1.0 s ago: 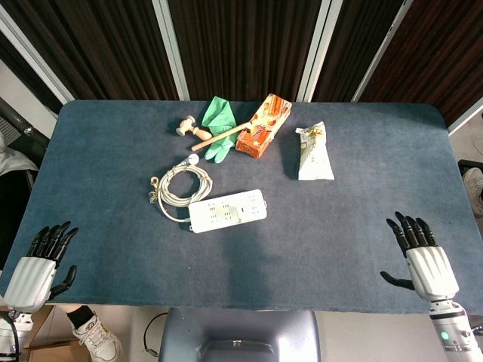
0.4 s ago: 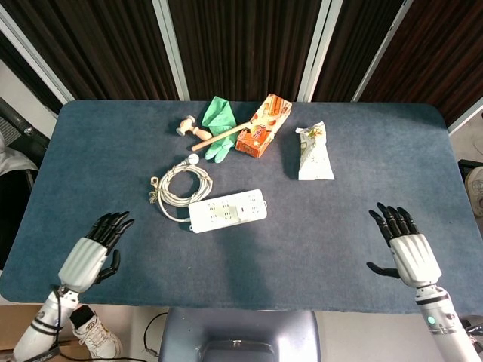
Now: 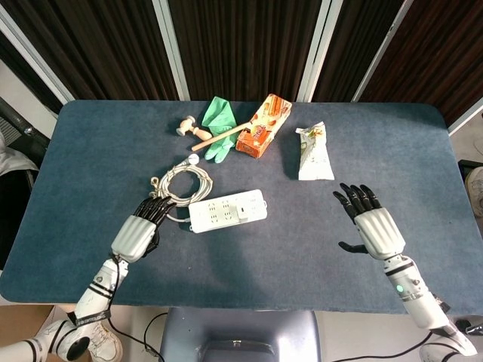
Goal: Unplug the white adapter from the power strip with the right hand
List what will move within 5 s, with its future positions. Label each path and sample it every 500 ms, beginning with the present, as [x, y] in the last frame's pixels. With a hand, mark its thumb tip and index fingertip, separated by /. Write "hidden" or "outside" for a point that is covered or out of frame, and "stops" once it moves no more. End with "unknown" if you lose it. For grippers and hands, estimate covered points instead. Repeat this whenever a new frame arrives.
white adapter: [242, 211] [242, 211] [242, 211] [243, 211] [243, 211] [243, 211] [243, 210] [242, 209] [245, 208] [247, 206] [284, 209]
left robot hand: [157, 232]/[175, 204] [184, 236]/[202, 210] [196, 241]/[214, 215] [200, 241]/[218, 216] [200, 243]/[219, 218] [200, 245]/[218, 220] [201, 244]/[219, 219] [203, 245]/[220, 219] [206, 247]/[224, 222] [207, 246]/[226, 222] [204, 243]/[225, 218]
right robot hand: [339, 243]/[334, 192] [318, 233]/[307, 184] [298, 227]/[287, 180] [272, 224]/[258, 182] [254, 225]/[241, 190] [246, 224]/[236, 197] [244, 222]/[235, 198] [243, 221]/[235, 198] [246, 221]/[239, 198] [249, 220]/[242, 195] [287, 221]/[277, 197]

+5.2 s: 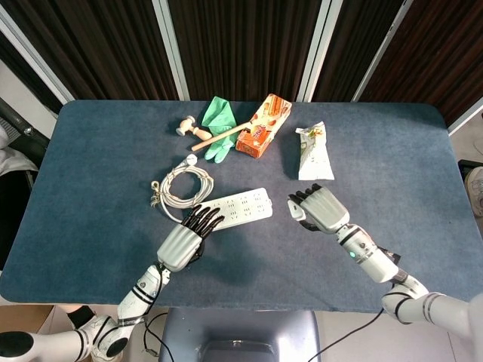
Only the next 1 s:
white adapter: [297, 210] [314, 232] [309, 235]
left robot hand: [203, 242]/[224, 217] [169, 232]/[184, 205] [91, 237]/[93, 201]
right robot hand: [300, 221]/[289, 198] [315, 238]/[307, 220] [358, 247]/[346, 199]

